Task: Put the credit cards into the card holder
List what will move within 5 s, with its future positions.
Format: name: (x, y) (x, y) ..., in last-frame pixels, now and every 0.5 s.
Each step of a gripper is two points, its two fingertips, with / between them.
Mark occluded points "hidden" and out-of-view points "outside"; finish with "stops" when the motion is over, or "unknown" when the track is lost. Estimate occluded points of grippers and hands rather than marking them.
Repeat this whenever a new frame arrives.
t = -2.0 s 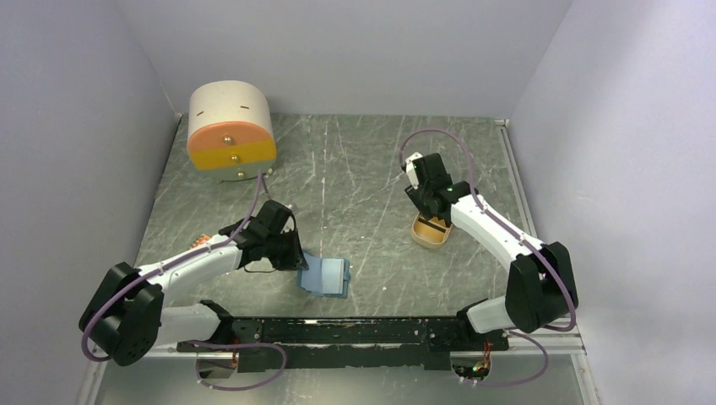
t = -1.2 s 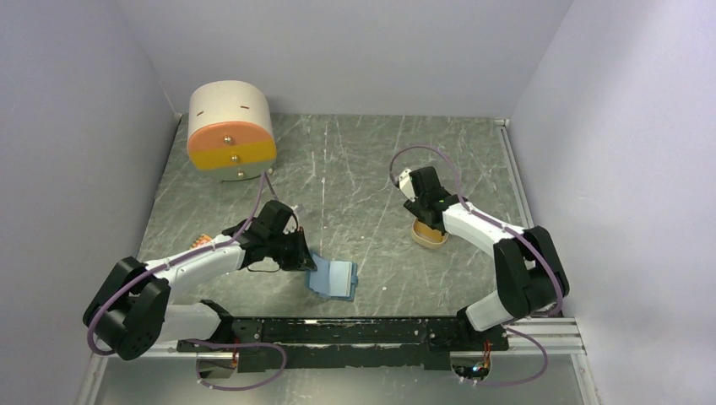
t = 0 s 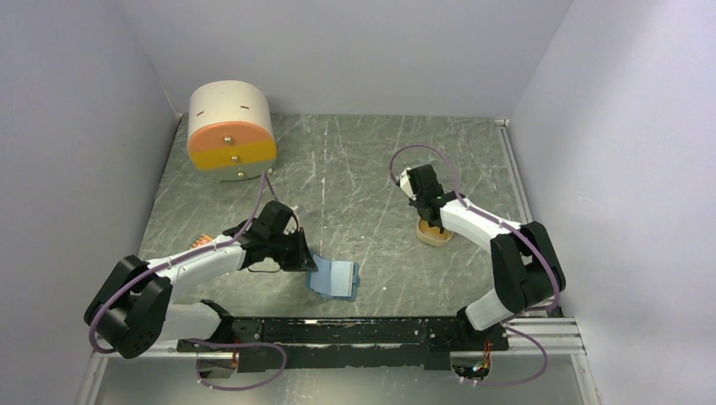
gold card with black stripe: (436, 223) (436, 222) (433, 218) (428, 213) hidden hidden (364, 222) (349, 246) (341, 261) (340, 265) (339, 268)
robot's right gripper: (442, 209)/(447, 203) (442, 209)/(445, 206) (439, 206)/(441, 205) (434, 201)/(434, 200) (427, 198)/(427, 198) (400, 200)/(400, 200) (366, 226)/(366, 226) (353, 257)/(353, 257) (344, 258)/(344, 258) (344, 264)/(344, 264) (343, 269)/(343, 269)

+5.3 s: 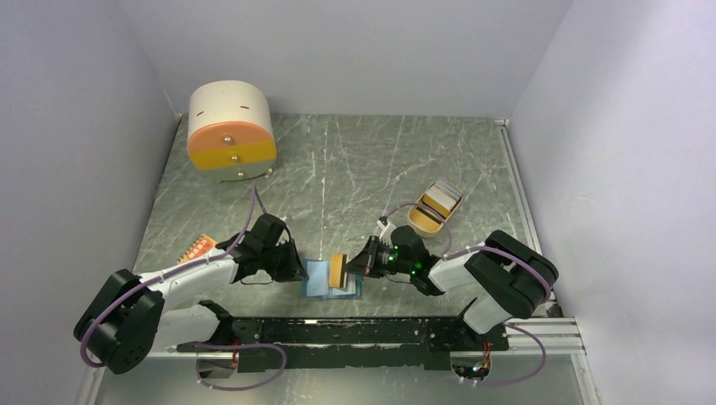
gold card with black stripe: (338, 271) (338, 272) (336, 277) (330, 279) (330, 277) (330, 277) (325, 278) stops
robot's right gripper: (343, 269)/(343, 269) (343, 269)/(343, 269) (342, 275)/(342, 275) (336, 277)/(336, 277) (334, 270)/(340, 271) (331, 275)/(337, 277) (325, 277)/(330, 279) (326, 277)/(332, 280) (324, 280)/(329, 282) (320, 280)/(326, 282) (328, 279)/(334, 279)

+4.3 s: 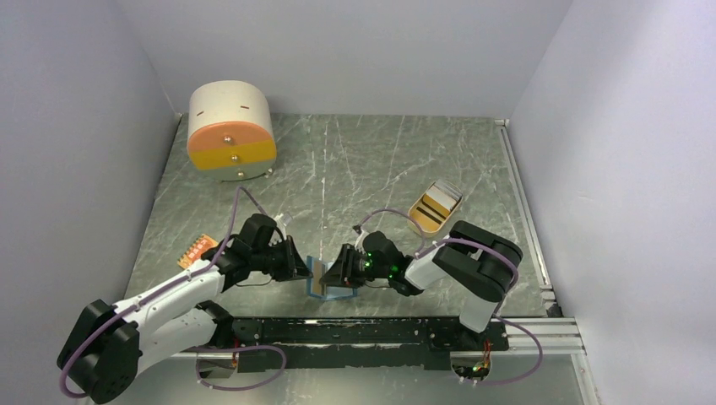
robot's left gripper: (312, 275)/(312, 275) (309, 274)/(309, 274) (313, 268)/(313, 268) (317, 269)/(319, 268) stops
robot's right gripper: (320, 281)/(326, 283) (324, 279)/(333, 280) (333, 274)/(336, 274) stops

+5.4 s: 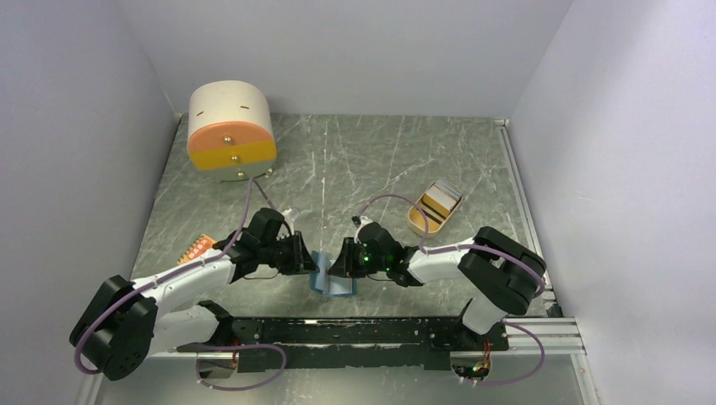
robot's right gripper: (330, 271)/(334, 271) (341, 255)/(348, 255) (354, 213)/(381, 210) (411, 180)/(445, 178) (424, 194)/(449, 180) (434, 208)/(454, 192) (441, 205)/(457, 191) (443, 198)/(452, 191) (433, 202)/(446, 192) (434, 207)/(447, 196) (436, 205)/(442, 199)

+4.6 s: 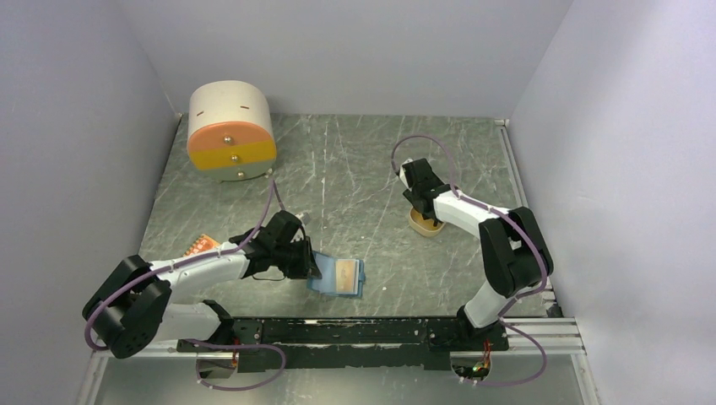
orange-gold credit card: (430, 214) (430, 214) hidden hidden hidden (362, 228) (349, 244) (338, 264) (339, 269) (336, 272) (334, 274)
robot's right gripper: (434, 207)/(447, 196) (436, 204)/(441, 199) (436, 203)/(438, 201) (440, 205)/(440, 204) (433, 192)/(433, 192) (383, 206)/(383, 206) (346, 253)/(346, 253) (340, 264)/(340, 264) (340, 270)/(340, 270) stops

